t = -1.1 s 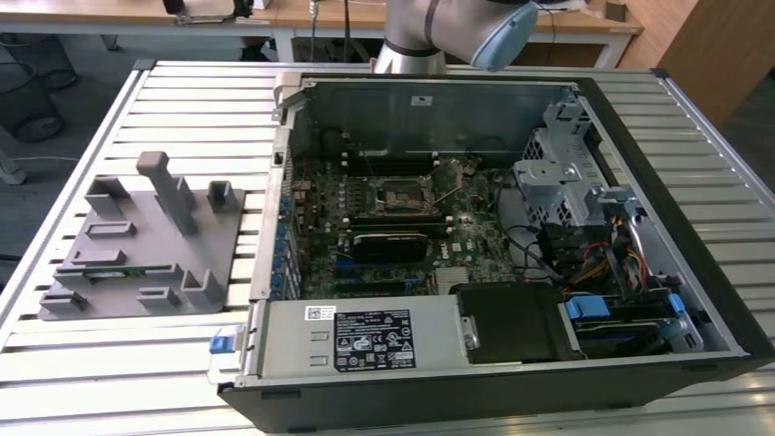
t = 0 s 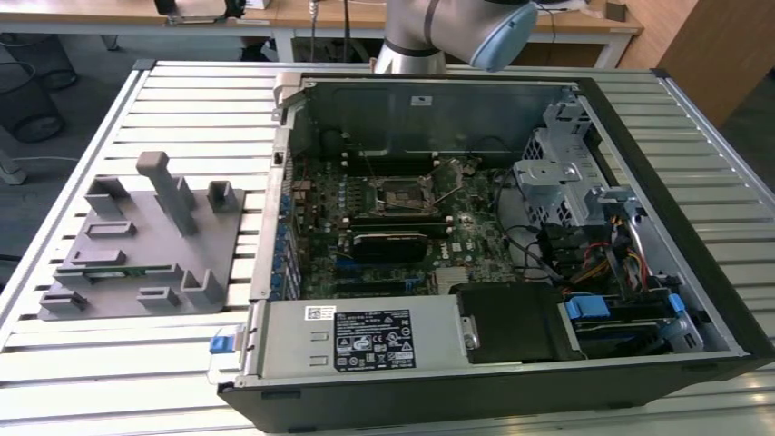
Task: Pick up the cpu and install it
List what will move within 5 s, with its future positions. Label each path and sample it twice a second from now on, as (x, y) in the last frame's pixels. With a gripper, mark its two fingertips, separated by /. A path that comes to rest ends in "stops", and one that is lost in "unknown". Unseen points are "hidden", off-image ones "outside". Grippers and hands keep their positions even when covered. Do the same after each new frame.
square silver CPU: (200, 8) (199, 10) (200, 12) (202, 13) (206, 16) (216, 20) (237, 27) (257, 34) (280, 41) (308, 46) (333, 51)
robot gripper: (170, 13)/(231, 17) (170, 15)/(231, 18) (171, 16)/(231, 20) (173, 18)/(234, 22) (177, 20)/(238, 23) (187, 23)/(248, 27) (208, 31)/(267, 34) (229, 38)/(287, 41) (252, 45)/(310, 46) (280, 51)/(337, 51) (305, 56)/(362, 55)

